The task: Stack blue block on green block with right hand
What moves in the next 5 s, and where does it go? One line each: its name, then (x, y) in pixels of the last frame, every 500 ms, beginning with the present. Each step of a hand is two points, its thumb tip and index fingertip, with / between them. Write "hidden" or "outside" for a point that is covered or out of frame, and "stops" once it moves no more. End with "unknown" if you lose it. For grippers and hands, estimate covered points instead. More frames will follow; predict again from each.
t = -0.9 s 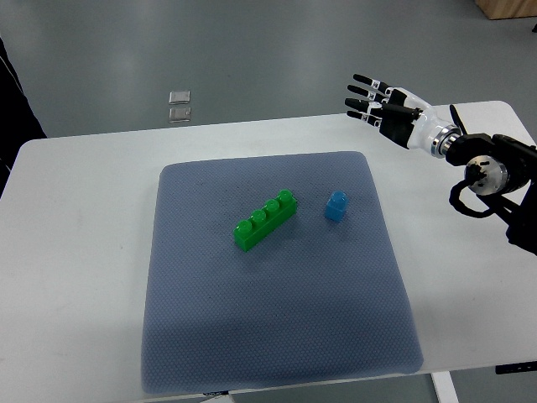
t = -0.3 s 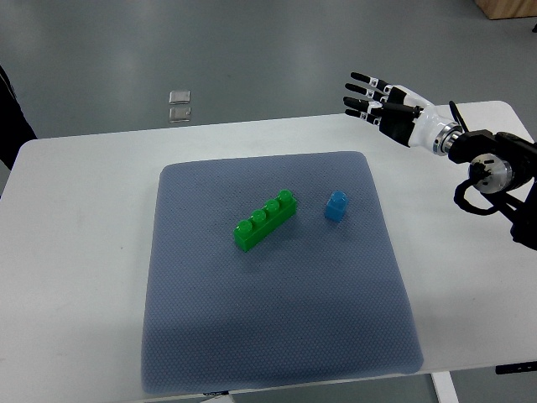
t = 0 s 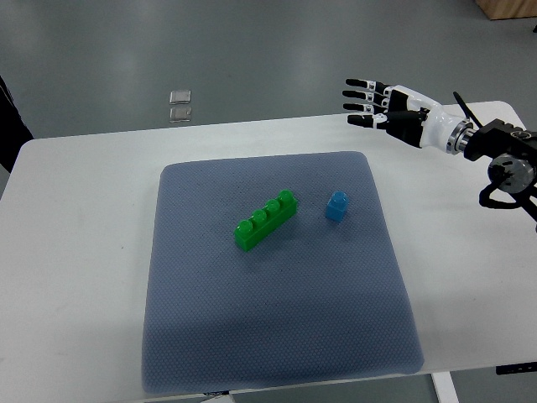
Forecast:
small blue block: (336, 207) (336, 207) (336, 207) (336, 207) (336, 207) (336, 207) (336, 207) (337, 207) (337, 207) (336, 206) (300, 180)
five-fingered robot hand: (348, 120)/(347, 81) (352, 153)/(326, 98) (345, 200)/(292, 160) (370, 214)/(313, 192) (364, 214)/(314, 195) (359, 213)/(315, 197) (353, 212)/(315, 199) (351, 212)/(318, 202) (348, 211)/(321, 204) (345, 209)/(323, 206) (308, 183)/(286, 179)

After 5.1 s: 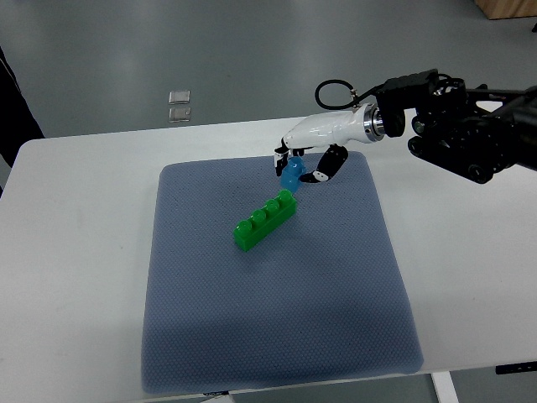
small blue block: (293, 175) (271, 173) (267, 189) (274, 197) stops
five-fingered robot hand: (300, 178)/(279, 174) (279, 176)/(257, 172) (274, 193)/(252, 188) (280, 201)/(259, 197) (282, 198)/(261, 194) (284, 200)/(264, 196) (282, 203)/(262, 199) (285, 205)/(259, 197) (292, 210)/(250, 192) (287, 188)/(240, 148) (295, 156)/(276, 106)

